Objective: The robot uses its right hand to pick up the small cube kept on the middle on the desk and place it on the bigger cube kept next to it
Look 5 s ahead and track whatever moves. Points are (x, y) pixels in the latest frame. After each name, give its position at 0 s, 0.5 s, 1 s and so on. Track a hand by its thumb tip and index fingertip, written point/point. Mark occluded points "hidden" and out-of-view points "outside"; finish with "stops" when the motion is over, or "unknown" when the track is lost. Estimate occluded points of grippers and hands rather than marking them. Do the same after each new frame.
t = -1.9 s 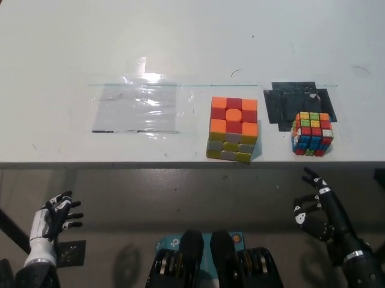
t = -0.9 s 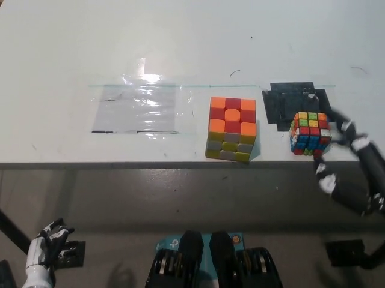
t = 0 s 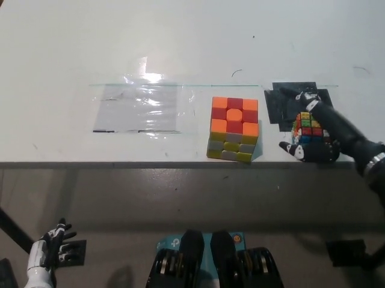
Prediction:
small multicolored puzzle cube: (312, 134) (307, 133) (304, 132) (305, 131) (304, 125) (298, 121) (291, 124) (286, 124) (286, 122) (288, 114) (287, 102)
left robot hand: (63, 219)/(72, 226) (60, 216)/(73, 228) (58, 214)/(74, 229) (55, 209)/(73, 226) (52, 203)/(73, 222) (44, 195)/(71, 213) (41, 188)/(71, 206) (41, 186)/(71, 204) (41, 186)/(70, 204) (40, 188)/(69, 205) (40, 189)/(69, 207)
right robot hand: (280, 144)/(280, 89) (285, 141)/(284, 93) (291, 137)/(286, 92) (294, 137)/(287, 94) (296, 131)/(295, 98) (289, 128)/(295, 100) (277, 124)/(285, 102) (269, 122)/(279, 103) (269, 120)/(279, 101) (271, 114)/(281, 93) (270, 102)/(278, 81)

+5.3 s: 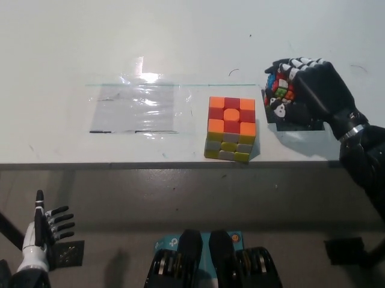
small multicolored puzzle cube: (283, 91) (260, 83) (242, 86) (239, 95) (238, 108) (233, 110) (230, 107) (232, 104) (234, 102) (235, 100) (236, 99)
left robot hand: (40, 190)/(68, 208) (40, 193)/(69, 211) (39, 194)/(69, 212) (39, 193)/(70, 214) (39, 189)/(69, 208) (38, 188)/(68, 208) (39, 189)/(69, 208) (38, 190)/(69, 210) (38, 192)/(69, 212) (38, 194)/(69, 215) (38, 197)/(68, 218)
right robot hand: (267, 89)/(274, 70) (245, 83)/(250, 60) (226, 86)/(231, 63) (222, 95)/(227, 73) (221, 107)/(225, 86) (216, 109)/(221, 89) (212, 117)/(202, 74) (218, 114)/(205, 74) (215, 126)/(198, 75) (225, 144)/(211, 84) (266, 177)/(260, 125)

